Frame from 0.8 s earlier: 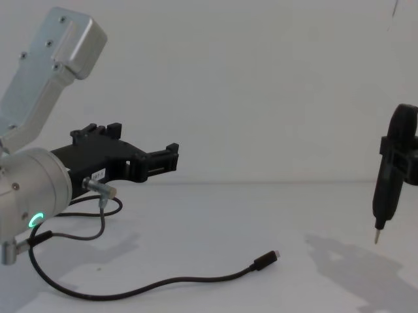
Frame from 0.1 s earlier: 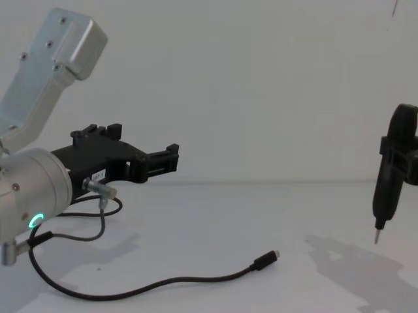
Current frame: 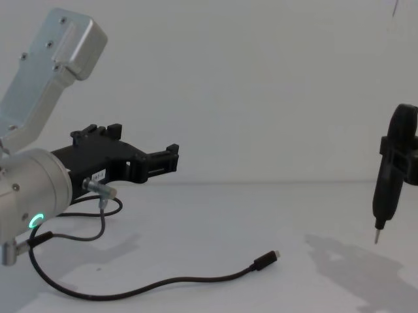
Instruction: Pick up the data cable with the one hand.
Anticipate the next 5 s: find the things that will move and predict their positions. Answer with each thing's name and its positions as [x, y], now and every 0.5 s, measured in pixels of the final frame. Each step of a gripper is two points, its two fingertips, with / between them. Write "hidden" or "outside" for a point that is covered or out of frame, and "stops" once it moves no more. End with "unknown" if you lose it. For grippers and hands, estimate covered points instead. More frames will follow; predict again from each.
robot's left gripper: [122, 124]/[177, 146] [122, 124]/[177, 146] [138, 132]/[189, 155] [144, 153]/[190, 176] [146, 181]/[187, 200] [161, 216]/[199, 236] [165, 238]/[199, 264] [173, 241]/[205, 270] [180, 248]/[211, 279] [185, 254]/[211, 281] [192, 262]/[203, 274]

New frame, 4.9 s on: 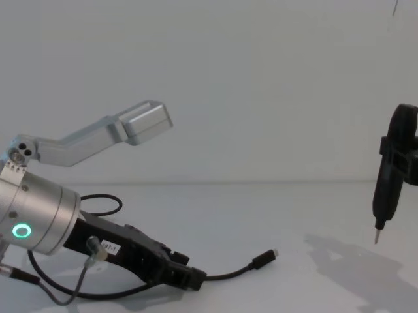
black data cable: [128, 258] [120, 258] [120, 255] [139, 242] [151, 232] [154, 230] stops
black voltage tester pen: [394, 166] [394, 166] [395, 160] [395, 133] [385, 115] [371, 109] [356, 106] [345, 103] [343, 105] [342, 107] [340, 109]
robot's left gripper: [191, 261]/[205, 276] [193, 266]/[196, 268] [198, 263]/[200, 265] [225, 233]/[227, 235] [241, 217]/[243, 219] [245, 213]/[247, 215] stops
robot's right gripper: [386, 146]/[403, 144] [386, 146]/[403, 144] [387, 143]/[404, 141] [390, 111]/[406, 109] [381, 92]/[397, 91] [357, 91]/[371, 91] [344, 85]/[357, 86] [340, 83]/[353, 84] [339, 89]/[352, 89] [338, 88]/[351, 88] [334, 90]/[348, 90]

